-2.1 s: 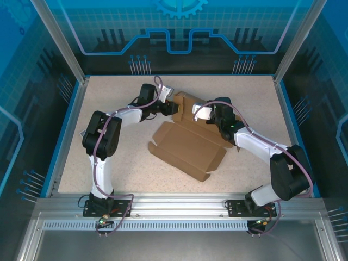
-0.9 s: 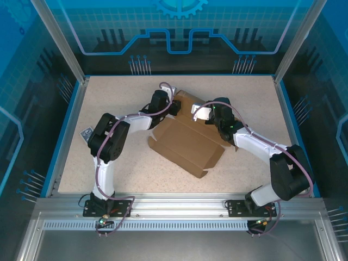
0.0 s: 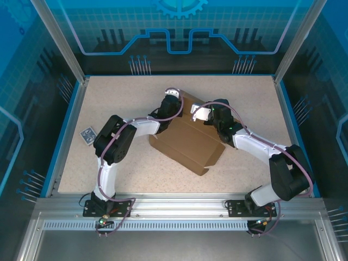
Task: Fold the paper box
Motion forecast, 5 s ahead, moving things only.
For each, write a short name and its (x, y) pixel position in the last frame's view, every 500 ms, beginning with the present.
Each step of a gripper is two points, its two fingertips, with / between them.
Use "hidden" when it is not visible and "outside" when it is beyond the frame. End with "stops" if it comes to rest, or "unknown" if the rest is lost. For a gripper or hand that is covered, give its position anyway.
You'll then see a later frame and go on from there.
robot's left gripper: (175, 101)/(178, 102) (170, 105)/(177, 106) (169, 105)/(177, 106) (172, 103)/(177, 103) (167, 105)/(177, 106) (158, 91)/(169, 90) (167, 92)/(175, 88) (170, 94)/(175, 92) (171, 94)/(174, 92) (162, 97)/(169, 94) (162, 99)/(170, 101)

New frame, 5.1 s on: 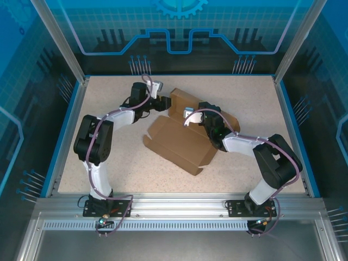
robot's left gripper: (164, 99)/(171, 101) (169, 99)/(174, 101) (171, 100)/(173, 101) (169, 102)/(169, 102) (161, 102)/(162, 103) (155, 105)/(155, 105) stops
robot's right gripper: (201, 103)/(201, 103) (201, 103)/(201, 103) (201, 103)/(201, 102) (199, 107)/(201, 101) (190, 108)/(197, 96) (206, 93)/(221, 87) (205, 98)/(220, 97) (199, 98)/(210, 99) (202, 105)/(215, 106) (208, 124)/(222, 125) (208, 123)/(222, 125)

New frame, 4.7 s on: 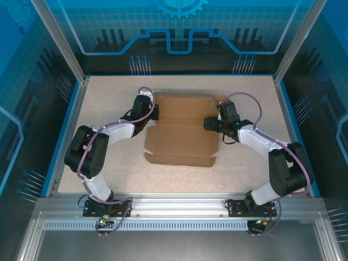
robot's right gripper: (208, 123)/(222, 124) (207, 123)/(221, 125) (204, 118)/(215, 120) (199, 121)/(206, 122) (200, 119)/(211, 118) (225, 109)/(237, 109) (236, 110)/(245, 113) (220, 112)/(229, 112) (214, 113)/(222, 111) (210, 107)/(216, 104) (209, 103)/(214, 102)

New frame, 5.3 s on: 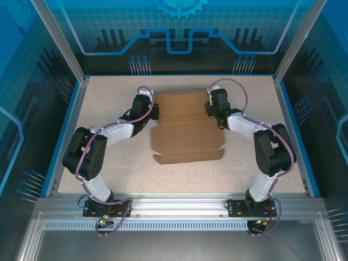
brown cardboard box: (187, 126) (190, 126) (186, 129) (182, 133) (181, 136) (182, 138) (181, 138) (180, 136) (182, 129) stops
robot's left gripper: (155, 106)/(156, 106) (157, 107)/(158, 107) (156, 108)/(157, 108) (153, 105)/(153, 105) (155, 106)/(156, 107) (156, 107)/(157, 108) (158, 108)/(159, 108) (157, 103)/(167, 105) (137, 114)/(152, 114) (136, 128)/(150, 124) (150, 127)/(156, 124)
robot's right gripper: (211, 104)/(216, 103) (216, 102)/(220, 101) (208, 105)/(220, 103) (207, 103)/(223, 96) (190, 106)/(199, 93) (188, 104)/(193, 96) (194, 105)/(198, 100) (202, 110)/(206, 107) (212, 120)/(218, 119) stops

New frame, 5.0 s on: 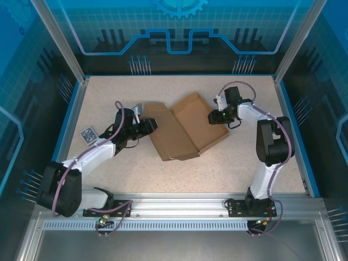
brown cardboard box: (183, 127) (184, 118) (175, 116) (168, 122) (166, 121) stops
robot's left gripper: (151, 127)/(156, 124) (157, 109)/(158, 109) (155, 101)/(156, 101) (156, 101)/(156, 101) (160, 98)/(160, 99) (168, 99)/(169, 101) (173, 97)/(176, 103) (169, 95)/(174, 103) (167, 96)/(173, 104) (167, 96)/(173, 104) (162, 90)/(171, 99)
robot's right gripper: (210, 121)/(217, 120) (210, 118)/(221, 116) (211, 114)/(222, 113) (206, 110)/(217, 109) (207, 109)/(218, 108) (209, 115)/(220, 114) (212, 116)/(223, 115) (201, 103)/(210, 97) (187, 96)/(191, 86) (186, 95)/(187, 93) (192, 99)/(192, 98)

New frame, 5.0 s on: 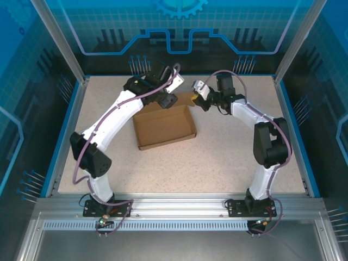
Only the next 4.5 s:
brown cardboard box: (164, 120) (176, 120) (177, 117) (177, 117) (176, 114) (176, 112) (178, 111) (180, 113) (181, 117) (182, 122)
robot's left gripper: (163, 90)/(171, 99) (134, 97)/(151, 105) (126, 106)/(142, 111) (138, 105)/(145, 108) (143, 103)/(144, 103) (146, 103)/(146, 103) (148, 105)/(148, 105) (148, 108)/(149, 108) (150, 113)/(150, 113) (152, 118)/(152, 118)
robot's right gripper: (192, 99)/(192, 98) (205, 102)/(205, 101) (208, 101)/(208, 101) (208, 101)/(208, 100) (206, 98)/(206, 98) (205, 94)/(206, 94) (205, 94)/(206, 94) (204, 95)/(205, 95) (205, 98)/(206, 98) (208, 105)/(209, 105)

